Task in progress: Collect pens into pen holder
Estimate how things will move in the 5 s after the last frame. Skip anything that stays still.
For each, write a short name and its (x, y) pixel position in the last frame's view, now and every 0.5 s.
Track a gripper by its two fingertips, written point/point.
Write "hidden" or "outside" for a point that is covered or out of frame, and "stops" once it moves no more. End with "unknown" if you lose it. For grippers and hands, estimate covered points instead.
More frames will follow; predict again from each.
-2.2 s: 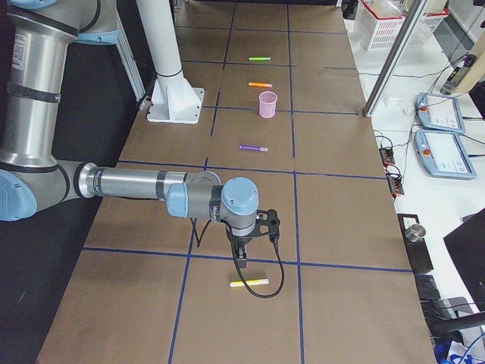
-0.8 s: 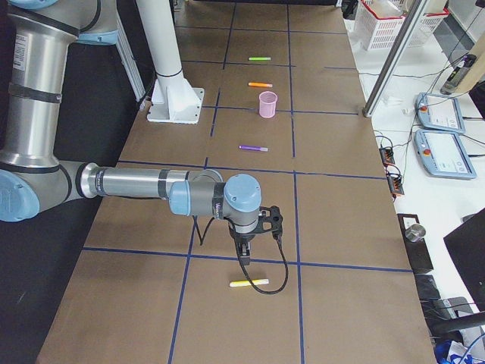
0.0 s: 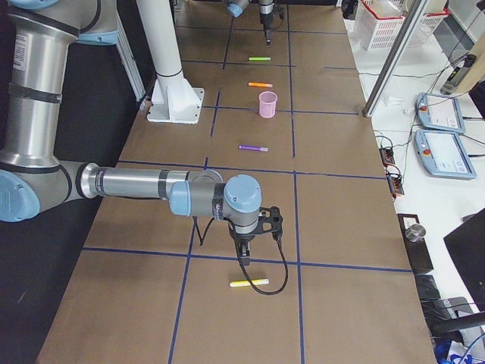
green pen: (260, 58) (260, 58) (260, 58) (260, 58) (260, 58) (263, 55) (266, 51) (272, 56) (279, 65) (282, 74) (277, 83)
robot's left gripper: (266, 38)/(267, 45) (262, 52)/(264, 60) (263, 57)/(264, 63) (263, 59)/(264, 62) (263, 59)/(264, 61) (263, 59)/(264, 62) (267, 55)/(268, 56) (285, 47)/(285, 48) (288, 56)/(288, 57) (289, 74)/(289, 76) (282, 85)/(283, 87)

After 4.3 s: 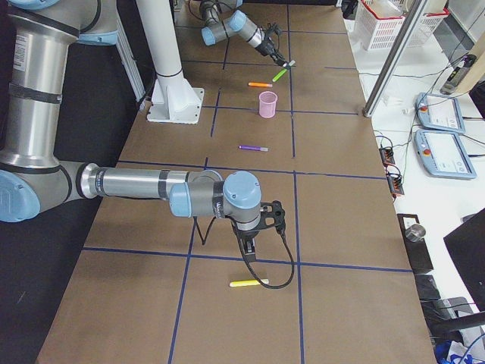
green pen: (283, 71) (278, 80) (273, 89) (268, 102) stops
yellow pen: (249, 283) (249, 283) (249, 283) (249, 283) (249, 283) (249, 283) (249, 283) (249, 283) (249, 283) (249, 283) (259, 265)
robot's left gripper: (288, 68)/(289, 70) (286, 82)/(286, 84) (276, 89)/(277, 91) (273, 86)/(273, 90) (270, 72)/(269, 80) (267, 60)/(264, 70) (266, 56)/(263, 66) stops
robot's right gripper: (247, 229)/(250, 256) (247, 230)/(250, 256) (246, 230)/(250, 257) (246, 230)/(250, 257) (245, 235)/(247, 262) (244, 248)/(246, 275) (253, 262)/(254, 288) (256, 266)/(258, 289) (253, 272)/(255, 291) (254, 276)/(255, 288) (259, 273)/(260, 278)

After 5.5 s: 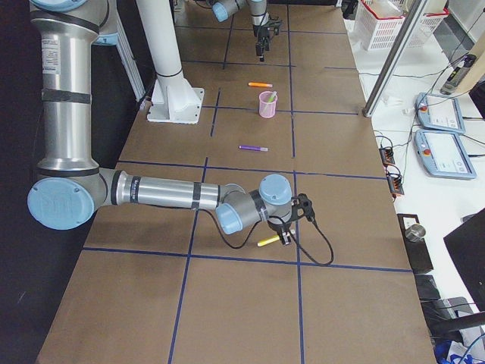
yellow pen: (276, 238) (294, 190) (289, 156) (284, 122) (279, 88) (276, 90) (274, 91) (271, 96) (268, 103) (268, 103) hidden
robot's left gripper: (267, 52)/(262, 62) (272, 45)/(266, 53) (273, 44)/(266, 52) (273, 44)/(266, 53) (273, 45)/(266, 53) (273, 45)/(266, 54) (273, 45)/(266, 54) (272, 45)/(266, 54) (272, 46)/(266, 54) (271, 52)/(266, 61) (269, 67)/(268, 77)
robot's right gripper: (281, 234)/(282, 238) (299, 182)/(301, 186) (307, 130)/(309, 133) (297, 100)/(299, 103) (283, 84)/(284, 86) (280, 83)/(281, 85) (276, 87)/(277, 89) (275, 88)/(276, 90) (273, 84)/(275, 92) (273, 86)/(277, 100) (284, 101)/(286, 115)

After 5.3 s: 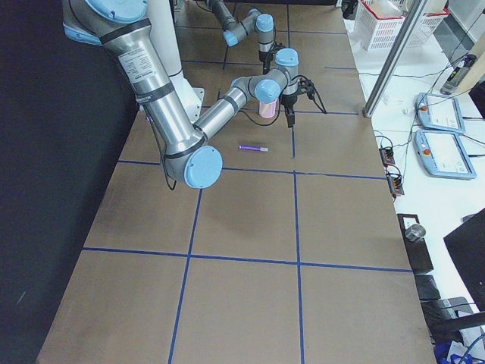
robot's left gripper: (267, 74)/(266, 83) (266, 80)/(265, 88) (266, 82)/(265, 88) (265, 83)/(265, 89) (264, 86)/(264, 87) (269, 79)/(269, 81) (282, 71)/(283, 72) (282, 76)/(283, 77) (283, 80)/(284, 81) (276, 86)/(276, 88) (273, 89)/(273, 91)

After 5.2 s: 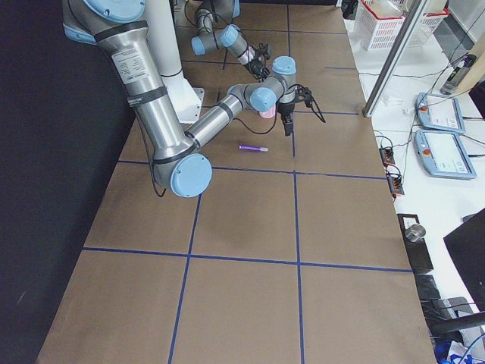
robot's left gripper: (275, 88)/(275, 90) (281, 86)/(280, 88) (283, 89)/(283, 91) (283, 91)/(283, 94) (281, 85)/(279, 96) (274, 84)/(270, 95) (278, 69)/(274, 78) (279, 63)/(277, 71) stops
robot's right gripper: (283, 120)/(287, 135) (283, 120)/(287, 135) (283, 120)/(288, 135) (283, 120)/(287, 135) (283, 121)/(287, 136) (281, 123)/(283, 138) (274, 126)/(273, 140) (263, 136)/(262, 148) (259, 143)/(258, 152) (258, 147)/(258, 152) (259, 148)/(259, 150)

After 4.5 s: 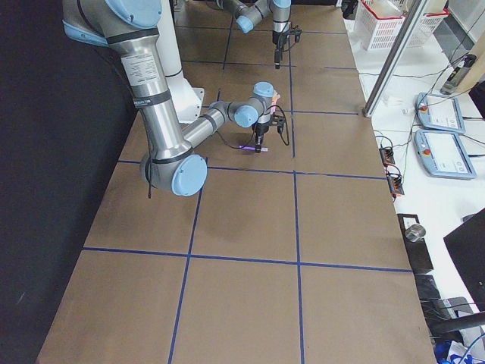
purple pen: (253, 148) (255, 147) (265, 129) (278, 104) (286, 86) (283, 86) (277, 89) (272, 97) (268, 103) stops
robot's right gripper: (258, 147)/(258, 152) (259, 148)/(259, 150) (269, 134)/(269, 136) (288, 98)/(288, 100) (292, 83)/(292, 85) (287, 83)/(287, 86) (281, 87)/(281, 89) (278, 91)/(278, 93) (276, 87)/(274, 96) (278, 92)/(276, 105) (286, 97)/(287, 111)

